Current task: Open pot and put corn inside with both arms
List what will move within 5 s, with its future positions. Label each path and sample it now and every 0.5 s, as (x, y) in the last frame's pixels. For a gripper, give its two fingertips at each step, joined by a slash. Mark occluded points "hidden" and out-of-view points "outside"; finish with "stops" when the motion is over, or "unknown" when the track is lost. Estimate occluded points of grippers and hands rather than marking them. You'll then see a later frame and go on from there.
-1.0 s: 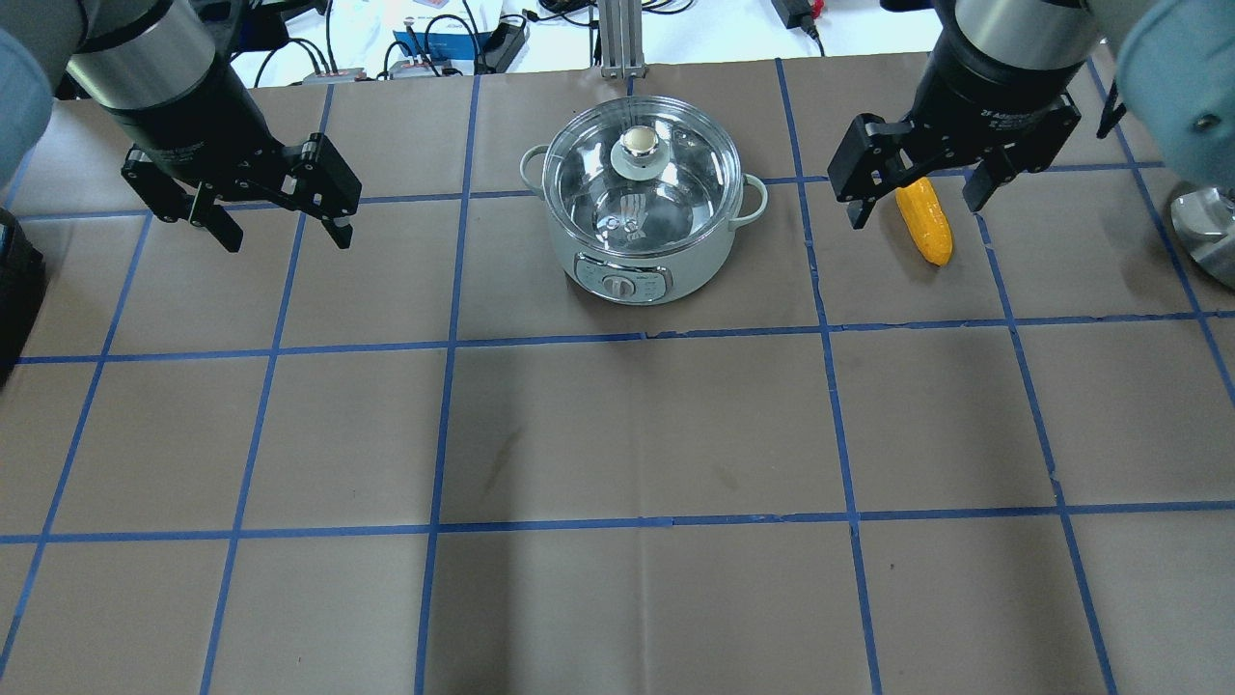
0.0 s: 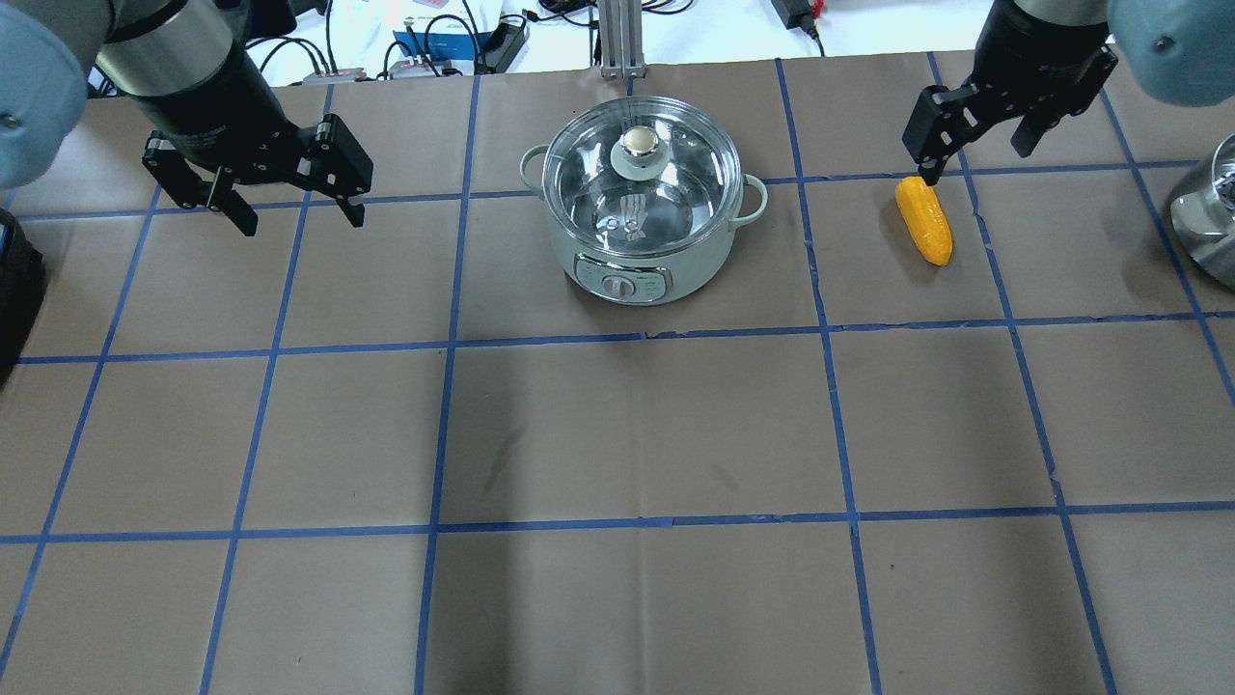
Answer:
glass pot lid: (641, 176) (641, 176) (641, 176) (640, 175) (637, 168) (635, 162) (569, 133) (394, 165) (306, 211) (342, 256) (356, 275)
yellow corn cob: (924, 220) (924, 220) (925, 220) (931, 218) (954, 208) (977, 197) (946, 189) (765, 183) (644, 186) (640, 193) (639, 195)
robot's left gripper: (262, 229)/(360, 221) (410, 145)/(498, 136) (543, 117)/(621, 105) (586, 133)/(659, 120) (603, 150)/(674, 137) (616, 151)/(663, 143) (541, 92)/(585, 87) (303, 101)/(346, 94) (278, 194)/(314, 187) (318, 248)/(351, 239) (326, 257)/(359, 248)
robot's right gripper: (926, 175)/(1014, 149) (916, 190)/(976, 172) (898, 219)/(946, 202) (909, 218)/(931, 210) (934, 196)/(959, 188) (962, 182)/(991, 173) (921, 184)/(952, 177) (725, 166)/(754, 160) (625, 181)/(652, 178) (615, 184)/(665, 176) (674, 129)/(756, 118)

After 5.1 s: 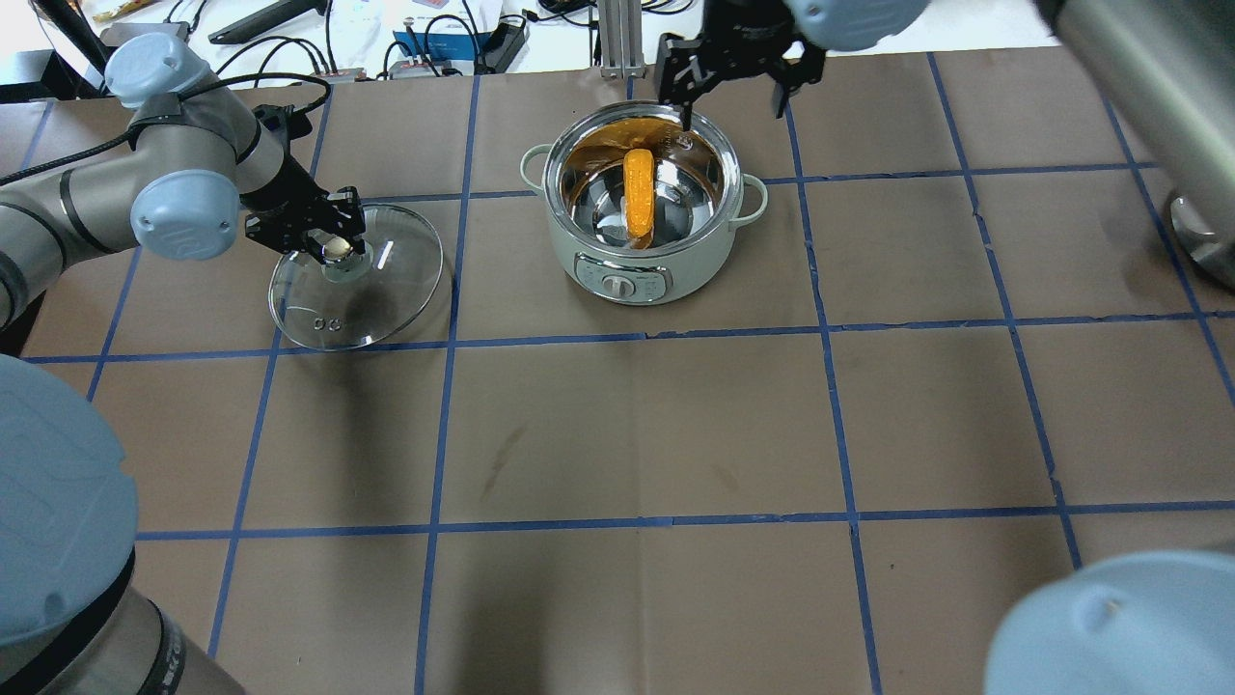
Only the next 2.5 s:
robot's left gripper: (327, 258)/(360, 249) (313, 259)/(369, 244) (297, 234)/(370, 224) (256, 229)/(346, 223) (247, 234)/(341, 228) (238, 234)/(334, 229)
robot's right gripper: (692, 125)/(776, 114) (831, 190)/(932, 178) (848, 212)/(952, 200) stops

